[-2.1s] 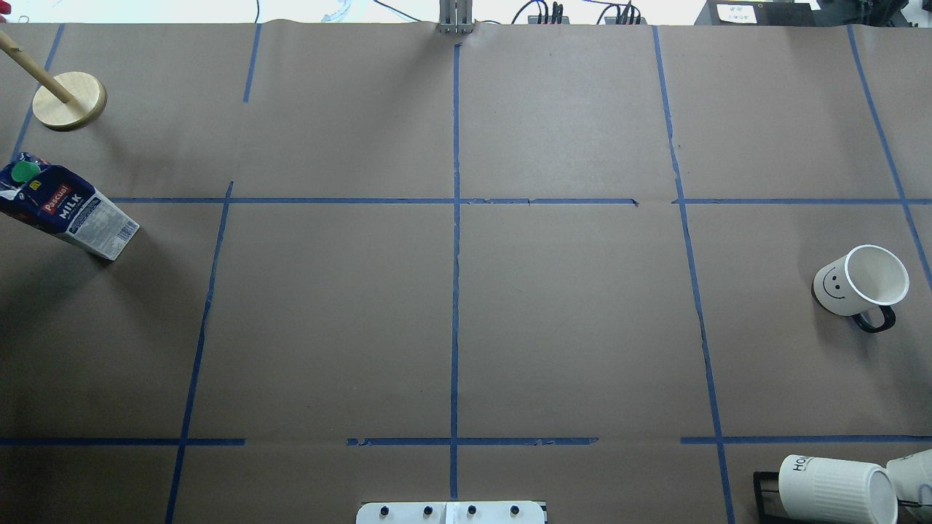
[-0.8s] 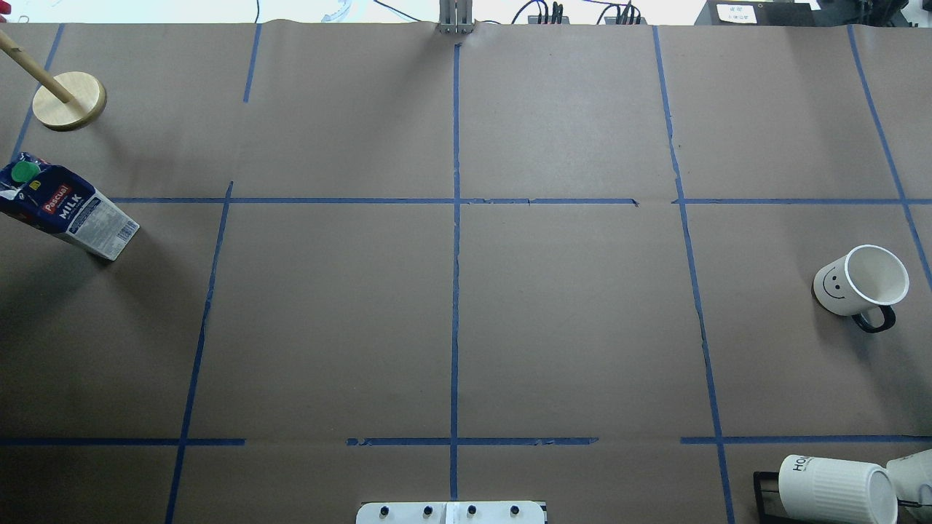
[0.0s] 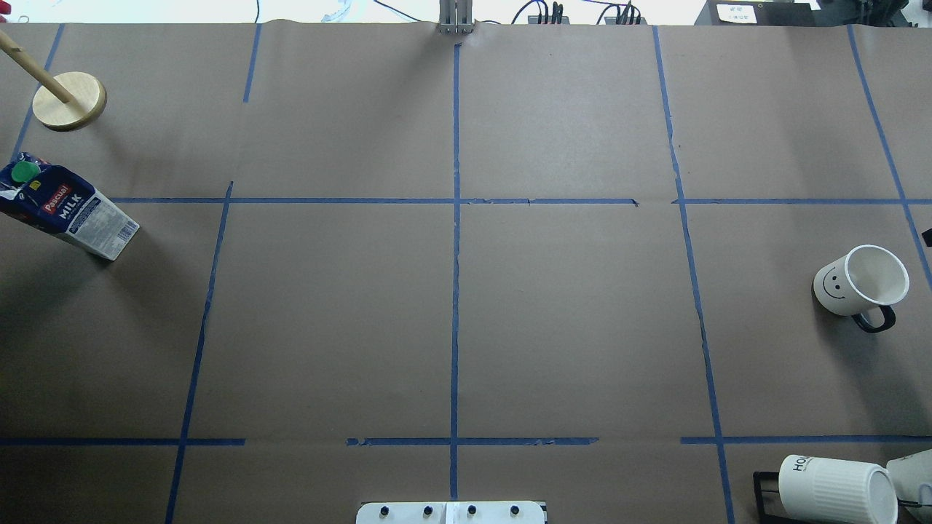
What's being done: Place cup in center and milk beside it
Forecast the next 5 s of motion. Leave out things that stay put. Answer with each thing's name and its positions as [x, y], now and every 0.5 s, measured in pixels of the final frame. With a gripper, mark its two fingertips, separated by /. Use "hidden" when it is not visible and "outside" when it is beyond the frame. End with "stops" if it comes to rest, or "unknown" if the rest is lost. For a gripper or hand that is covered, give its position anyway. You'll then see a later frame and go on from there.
white smiley mug with black handle: [861, 285] [861, 285] [858, 284] [844, 275] [698, 263] [582, 255] [535, 244] [489, 234] [478, 231] stops
robot's left gripper: outside outside outside outside outside outside outside outside outside outside/[22, 176] [27, 181]/[78, 195]
robot's right gripper: [929, 239]/outside [887, 261]/outside [870, 275]/[914, 271] [876, 266]/[880, 265] [745, 254]/[749, 254] [551, 249]/[555, 250] [507, 233]/[510, 234] [503, 229]/[510, 231] [537, 180]/[581, 194] [637, 178]/[692, 190] [674, 198]/[729, 204]

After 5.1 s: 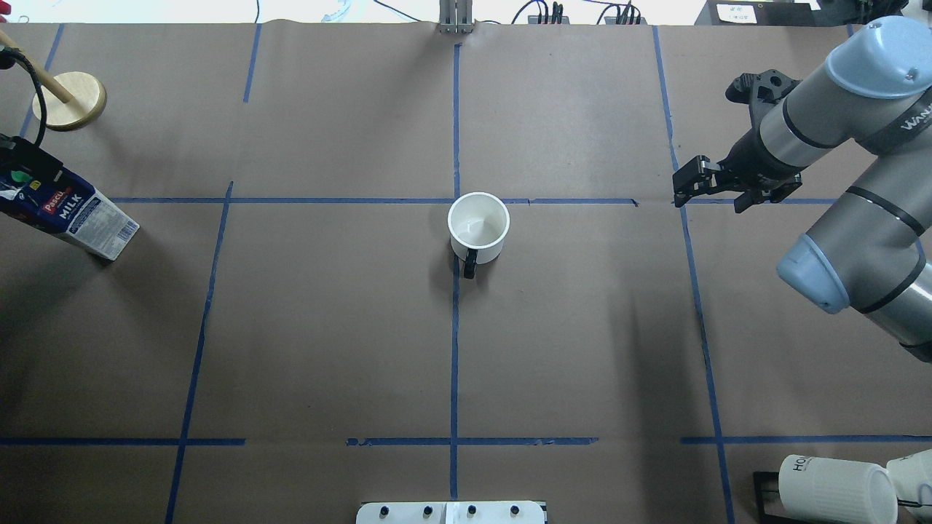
blue and white milk carton: [67, 207] [67, 207] [67, 207] [69, 205] [79, 197] [89, 190] [194, 204] [294, 214] [365, 216] [410, 216] [413, 223]
robot's left gripper: [29, 179]/[81, 194] [26, 170]/[77, 189] [28, 174]/[78, 193] [32, 179]/[81, 196] [43, 184]/[78, 197] [62, 181]/[84, 188] [157, 172]/[183, 171] [320, 202]/[347, 198] [388, 196]/[414, 192] [391, 192]/[417, 189] [396, 200]/[422, 197]

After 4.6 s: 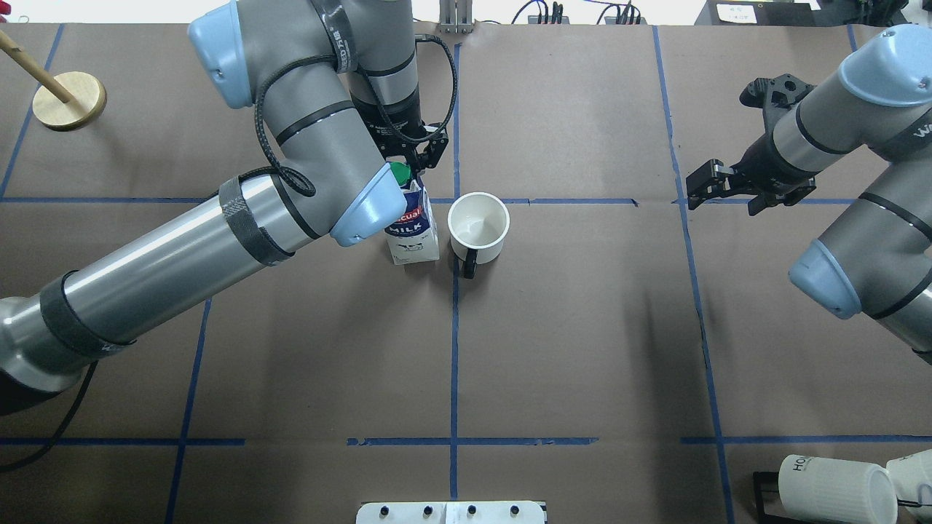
robot's left gripper: [392, 193]/[418, 189] [397, 200]/[422, 198] [375, 190]/[432, 182] [239, 175]/[304, 166] [56, 162]/[119, 171] outside outside outside outside outside outside
robot's right gripper: [692, 204]/[747, 209] [694, 203]/[749, 207] [693, 203]/[749, 207] [728, 192]/[784, 194] [856, 167]/[914, 163] outside outside outside stops

